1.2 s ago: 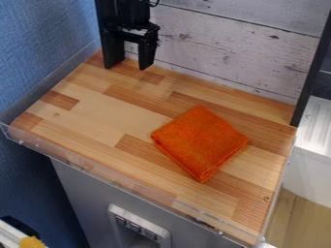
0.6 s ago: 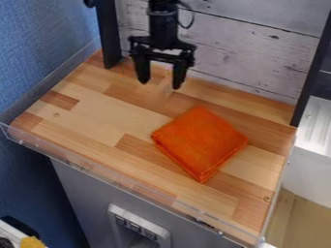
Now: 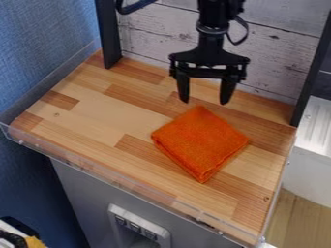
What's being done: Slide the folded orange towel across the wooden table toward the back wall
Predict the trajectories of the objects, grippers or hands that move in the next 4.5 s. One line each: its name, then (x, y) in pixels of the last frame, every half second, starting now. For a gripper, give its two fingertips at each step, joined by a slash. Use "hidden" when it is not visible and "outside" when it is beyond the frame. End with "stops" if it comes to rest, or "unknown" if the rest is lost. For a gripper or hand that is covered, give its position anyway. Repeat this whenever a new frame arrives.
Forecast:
folded orange towel: (200, 142) (200, 142) (200, 142) (200, 142) (200, 142) (200, 142) (200, 142) (195, 138) (188, 120) (183, 108)
black robot gripper: (185, 102)/(223, 104) (200, 113)/(239, 113) (208, 118)/(249, 117) (212, 127)/(239, 127) (216, 137)/(229, 137) (214, 141)/(221, 141) (208, 142)/(215, 142) (197, 140)/(203, 140) (187, 122)/(193, 122) (179, 109)/(185, 109)

